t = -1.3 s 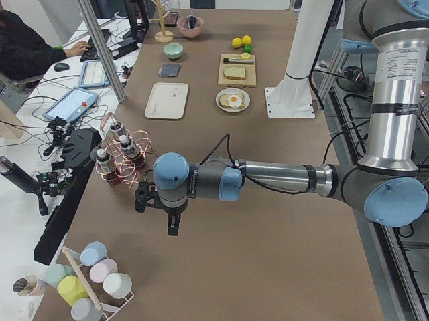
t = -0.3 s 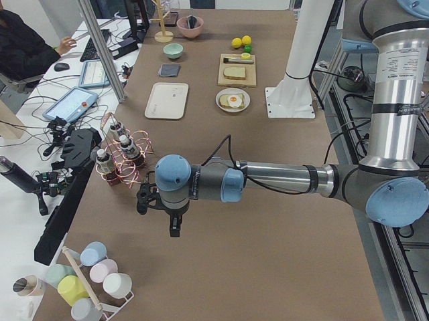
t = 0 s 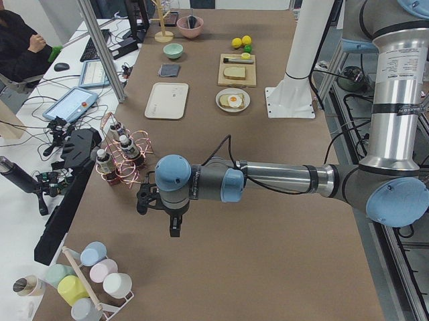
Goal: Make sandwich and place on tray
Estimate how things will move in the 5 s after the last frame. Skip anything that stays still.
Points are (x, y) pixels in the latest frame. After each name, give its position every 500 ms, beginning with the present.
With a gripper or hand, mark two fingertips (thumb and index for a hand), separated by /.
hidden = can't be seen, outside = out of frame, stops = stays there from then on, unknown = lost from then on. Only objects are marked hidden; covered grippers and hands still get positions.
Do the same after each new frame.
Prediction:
robot's left gripper: (177, 231)/(179, 205) (176, 230)/(179, 204) (176, 230)/(179, 204) (176, 230)/(179, 204) (175, 229)/(179, 203) (174, 226)/(178, 201) (170, 206)/(174, 182) (176, 175)/(178, 153) (181, 156)/(182, 137) (183, 150)/(183, 132) (183, 147)/(183, 129)
robot's right gripper: outside outside outside outside outside outside (209, 1)/outside (207, 7)/(206, 2) (207, 23)/(206, 19) (214, 43)/(214, 40) (225, 58)/(225, 54)

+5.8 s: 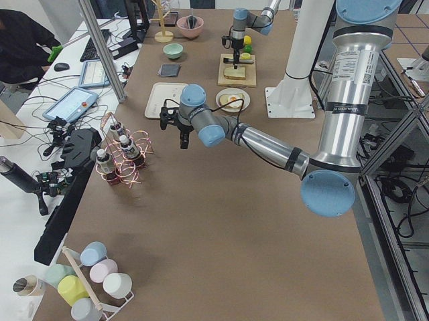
plain bread slice: (235, 73) (235, 73) (235, 73) (233, 73) (231, 73) (229, 73) (230, 82) (230, 91) (231, 95) stops
human hand: (47, 67)/(50, 69) (45, 67)/(48, 70) (43, 68)/(47, 71) (41, 70)/(45, 74) (39, 73)/(43, 77) (37, 76)/(40, 80) stops
robot's right gripper: (236, 69)/(235, 65) (238, 70)/(238, 66) (239, 71)/(238, 69) (237, 68)/(237, 68) (237, 64)/(237, 64) (233, 70)/(233, 69) (234, 79)/(234, 78) (234, 88)/(234, 87) (235, 91)/(235, 90) (235, 92)/(234, 89) (227, 84)/(227, 80)

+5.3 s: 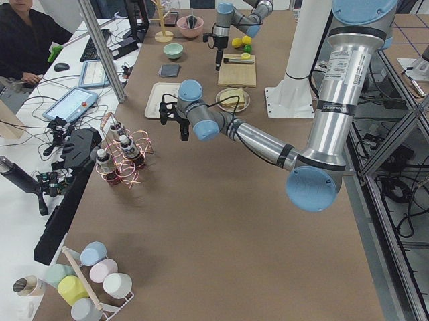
human hand: (37, 76)/(40, 80) (37, 76)/(41, 80) (42, 71)/(45, 74) (46, 66)/(49, 68) (48, 63)/(51, 65) stops
robot's left gripper: (183, 138)/(182, 121) (194, 125)/(193, 109) (203, 127)/(201, 111) (210, 127)/(208, 112) (222, 123)/(220, 109) (228, 118)/(227, 106) (233, 114)/(233, 105) (236, 114)/(235, 107) (236, 115)/(236, 109) (236, 115)/(236, 111) (235, 110)/(235, 110)
robot's right gripper: (218, 71)/(220, 67) (213, 59)/(216, 56) (208, 54)/(212, 51) (206, 51)/(211, 48) (205, 49)/(209, 46) stops

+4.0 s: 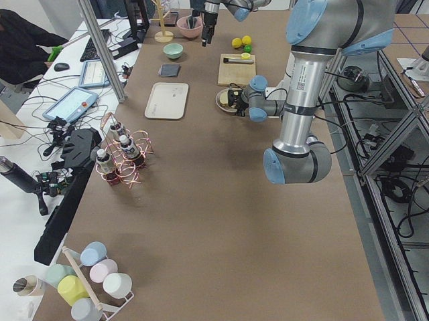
plain bread slice: (232, 97) (232, 96) (233, 95) (218, 90) (202, 86) (186, 88) (169, 90) (164, 93) stops
round white plate: (233, 100) (233, 99) (233, 98) (219, 93) (203, 89) (187, 91) (171, 92) (165, 96) stops
bread slice with fried egg: (232, 101) (232, 100) (233, 99) (218, 94) (202, 89) (186, 91) (170, 93) (165, 97) stops
robot's left gripper: (236, 115)/(236, 109) (236, 115)/(236, 111) (235, 110)/(235, 110) (227, 107)/(227, 107) (208, 99)/(208, 99) (192, 97)/(191, 97) (177, 102)/(177, 101) (172, 109)/(172, 108) stops

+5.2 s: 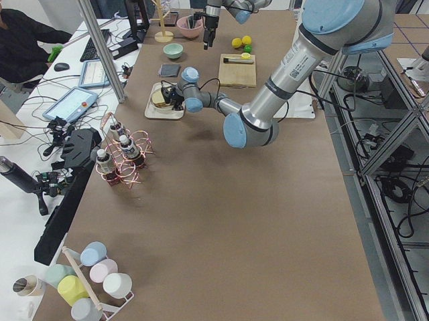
human hand: (48, 63)/(51, 65) (48, 63)/(51, 65) (48, 63)/(51, 65) (48, 63)/(51, 65) (49, 60)/(52, 62) (50, 54)/(56, 57) (52, 47)/(59, 51) (53, 44)/(62, 48) (58, 42)/(66, 46) (63, 40)/(70, 43) (73, 39)/(80, 41)
robot's left gripper: (173, 109)/(172, 107) (176, 111)/(172, 98) (180, 112)/(175, 98) (184, 121)/(180, 106) (178, 142)/(178, 126) (170, 181)/(174, 161) (175, 207)/(179, 184) (180, 216)/(182, 191) (179, 231)/(182, 206) (185, 230)/(187, 205) (189, 225)/(192, 200)
robot's right gripper: (206, 50)/(210, 47) (205, 48)/(210, 46) (202, 44)/(206, 41) (202, 36)/(204, 29) (206, 22)/(206, 14) (209, 7)/(208, 1) outside stops

